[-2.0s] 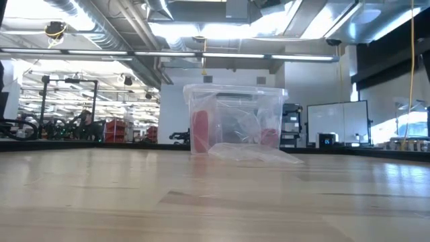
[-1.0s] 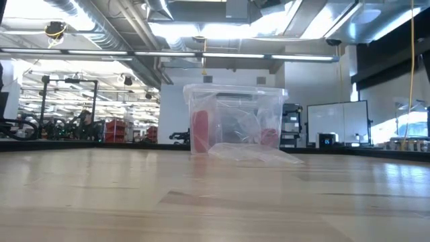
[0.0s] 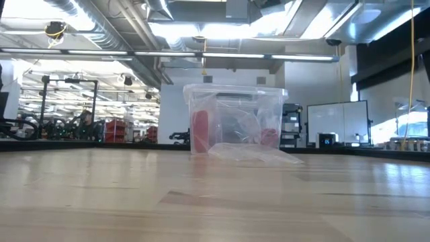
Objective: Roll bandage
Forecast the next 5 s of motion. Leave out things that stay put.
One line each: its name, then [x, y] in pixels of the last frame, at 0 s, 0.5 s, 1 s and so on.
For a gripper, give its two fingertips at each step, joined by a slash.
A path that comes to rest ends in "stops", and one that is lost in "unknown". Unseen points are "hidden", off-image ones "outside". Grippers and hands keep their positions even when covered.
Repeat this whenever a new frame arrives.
green bandage: hidden hidden hidden [296, 32] [300, 31] [306, 30] [306, 34] [306, 40] [309, 45] [301, 47] [297, 15]
robot's left gripper: outside outside outside outside outside outside [281, 2]/[282, 1] [281, 3]/[282, 2] [281, 2]/[282, 1] outside outside
robot's right gripper: outside outside outside [268, 66]/[267, 71] [275, 53]/[272, 64] [282, 52]/[280, 60] [292, 14]/[289, 30] [290, 2]/[288, 18] outside outside outside/[342, 9]

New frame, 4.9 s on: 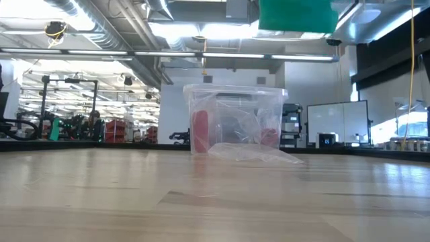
green bandage: [297, 15] [296, 17] [294, 17] [284, 8] [286, 6] [300, 10] [317, 31] [318, 69] [297, 86] [286, 86] [288, 86]
robot's right gripper: outside outside/[337, 0] outside outside outside outside outside outside outside/[306, 1] [295, 4]/[289, 19] [285, 6]/[284, 8]

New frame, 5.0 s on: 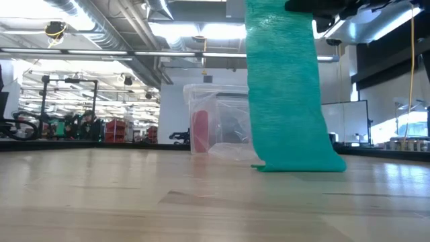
green bandage: [288, 86] [305, 82] hidden hidden hidden hidden [260, 24] [279, 50] [288, 50] [285, 52] [290, 32]
robot's left gripper: outside outside outside outside outside outside outside [261, 43]/[262, 42] [261, 45]/[262, 44] [263, 42]/[264, 40] [266, 6]/[267, 4]
robot's right gripper: [285, 6]/[284, 8] outside outside outside outside outside [243, 50]/[246, 60] [259, 59]/[261, 70] [251, 13]/[255, 37] outside/[284, 20] outside

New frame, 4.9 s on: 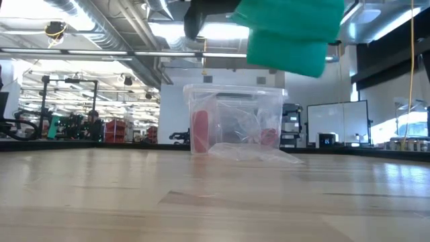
green bandage: [290, 32] [290, 31] [289, 27] [291, 25] [294, 65] [295, 88] [292, 86] [290, 83] [290, 73] [294, 52] [298, 30]
robot's left gripper: [268, 8]/[269, 6] [268, 9]/[269, 7] [268, 8]/[269, 6] [261, 10]/[261, 8] outside outside outside outside outside outside outside
robot's right gripper: outside outside/[302, 0] [302, 3]/[300, 4] outside [274, 42]/[274, 43] [302, 13]/[298, 19] outside/[302, 1] outside/[288, 8] outside outside outside

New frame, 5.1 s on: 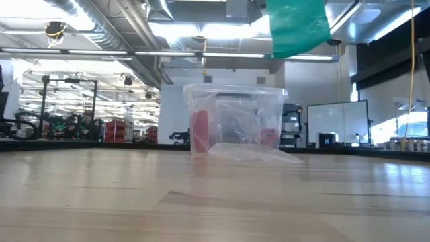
green bandage: [298, 26] [291, 51] [280, 70] [268, 74] [260, 72] [264, 67] [281, 58] hidden hidden hidden [235, 1]
robot's right gripper: outside outside outside outside [267, 3]/[265, 17] [258, 14]/[258, 15] outside outside outside outside outside

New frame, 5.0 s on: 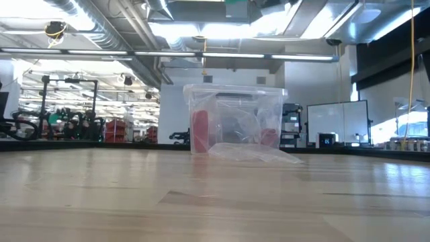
green bandage: [235, 1] [261, 28] [262, 37] [264, 45] [270, 56] [278, 60] [287, 87] [280, 69] [280, 53] [287, 46] [291, 34]
robot's left gripper: outside outside outside outside [247, 45]/[247, 43] [247, 42]/[248, 41] outside outside outside outside outside
robot's right gripper: outside [255, 53]/[254, 57] [263, 36]/[263, 49] [277, 67]/[283, 85] [265, 86]/[276, 106] [241, 63]/[253, 76] [265, 23]/[271, 33] outside/[311, 11] outside/[308, 17] outside outside

